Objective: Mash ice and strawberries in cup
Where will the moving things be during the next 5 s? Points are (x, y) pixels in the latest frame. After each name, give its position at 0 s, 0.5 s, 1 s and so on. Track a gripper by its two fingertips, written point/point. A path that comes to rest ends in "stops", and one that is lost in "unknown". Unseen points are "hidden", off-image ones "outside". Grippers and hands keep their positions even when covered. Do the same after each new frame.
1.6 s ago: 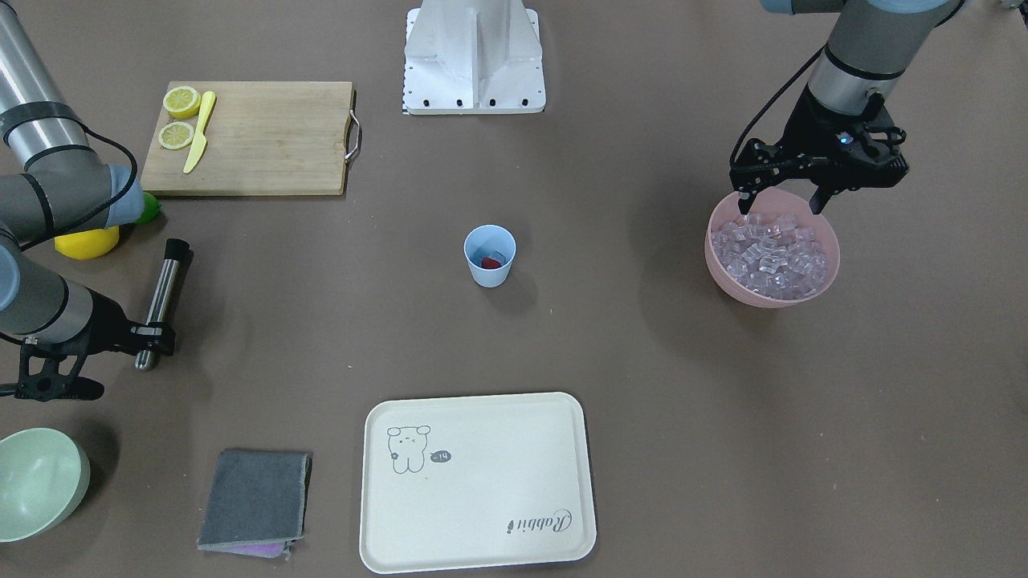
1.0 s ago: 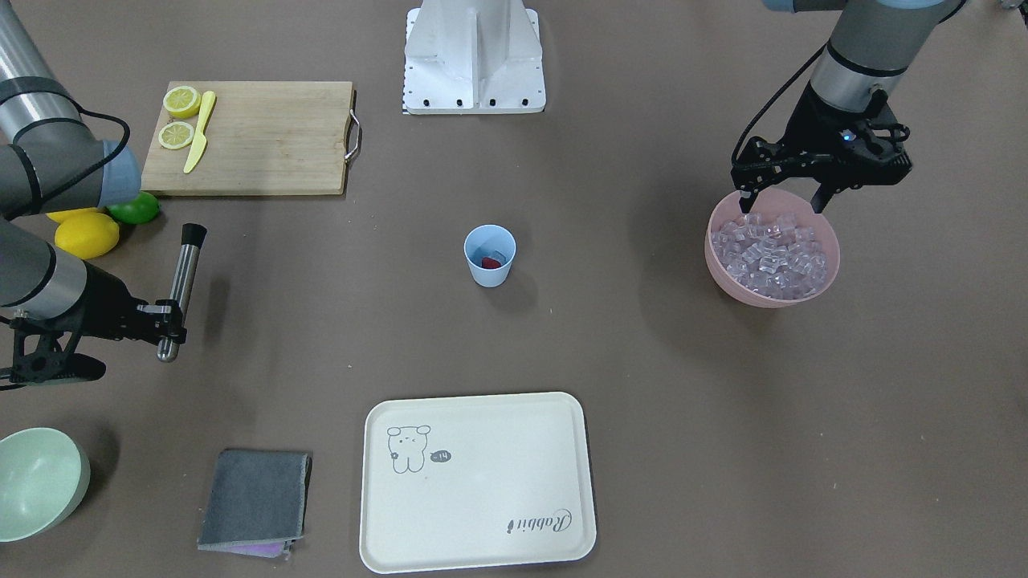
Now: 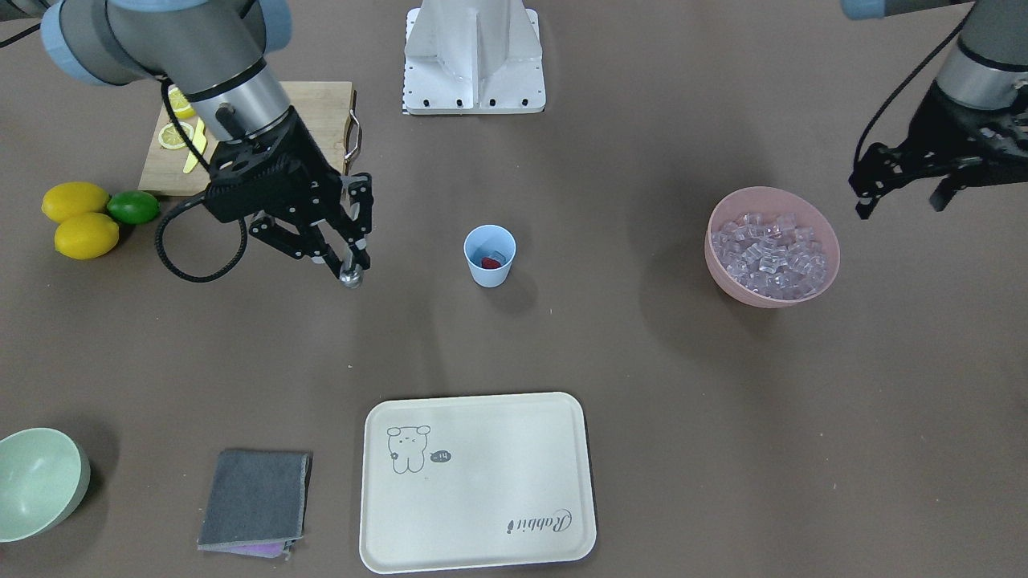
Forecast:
steel muddler with black tip: (355, 231) (423, 210) (472, 205) (485, 231) (496, 252) (495, 253) (495, 246) (496, 239) (496, 238) (494, 248) (493, 253)
robot's left gripper: (934, 207)/(865, 214) (988, 188)/(921, 200) (1001, 192)/(936, 206) (1002, 197)/(938, 213) stops
robot's right gripper: (368, 270)/(347, 277) (454, 230)/(433, 240) (498, 215)/(479, 227) (516, 251)/(496, 262) (515, 255)/(496, 267) (510, 257)/(491, 268) (509, 259)/(490, 269) (519, 234)/(500, 246) (510, 236)/(490, 248) (507, 250)/(488, 260) (507, 258)/(488, 267)

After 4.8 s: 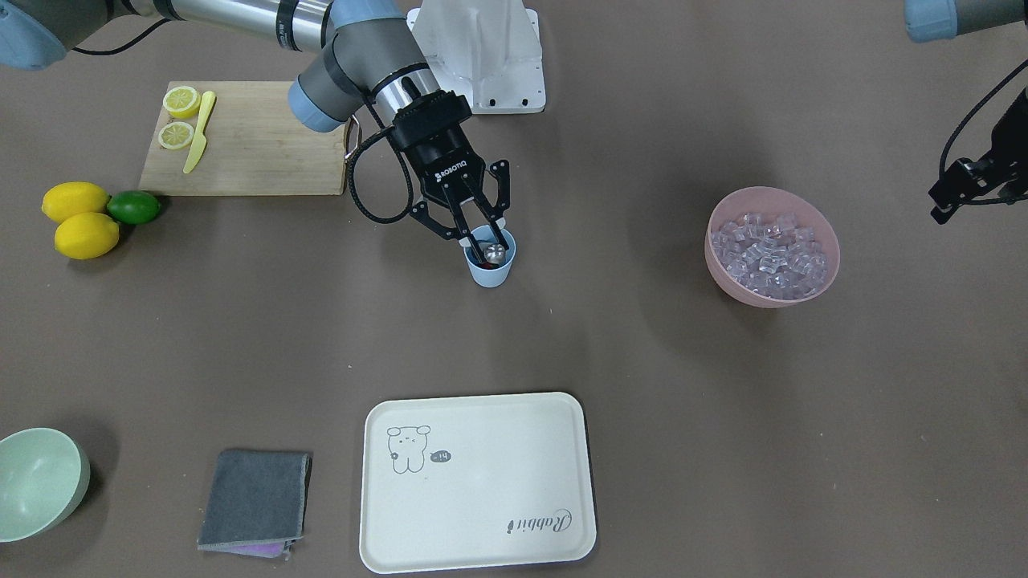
steel muddler with black tip: (493, 254) (492, 252) (491, 251) (434, 259) (331, 276) (234, 292) (200, 307) (167, 322) (143, 332) (138, 332) (134, 331)
robot's left gripper: (1004, 201)/(940, 218) (1004, 200)/(940, 218) (1009, 201)/(945, 219) (1014, 201)/(949, 220) (987, 218)/(927, 232) (983, 222)/(923, 235) (983, 222)/(923, 235) (982, 222)/(922, 234) (981, 222)/(921, 235) (965, 223)/(908, 236) (964, 223)/(906, 237)
robot's right gripper: (506, 257)/(488, 267) (509, 258)/(491, 268) (523, 253)/(504, 264) (458, 260)/(435, 273) (301, 312)/(279, 320) (237, 334)/(216, 337) (187, 374)/(167, 376) (159, 378)/(140, 380) (153, 377)/(133, 379) (151, 376)/(132, 378) (160, 376)/(116, 379)

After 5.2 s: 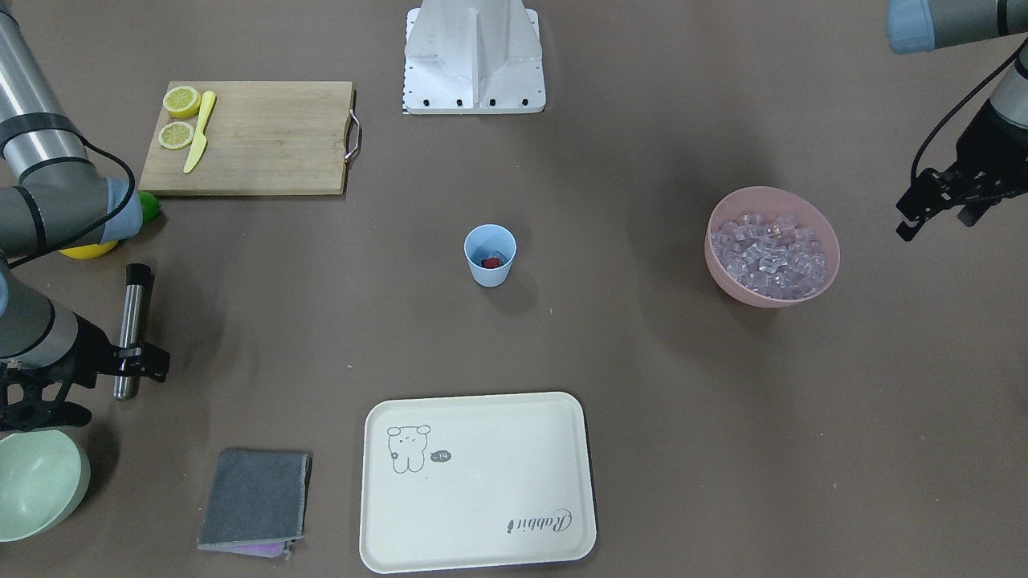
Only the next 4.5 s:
robot's left gripper: (963, 223)/(905, 237) (966, 222)/(906, 229) outside/(996, 225) outside outside stops
robot's right gripper: (163, 376)/(100, 382) (136, 382)/(68, 389) (37, 383)/outside outside outside outside outside stops

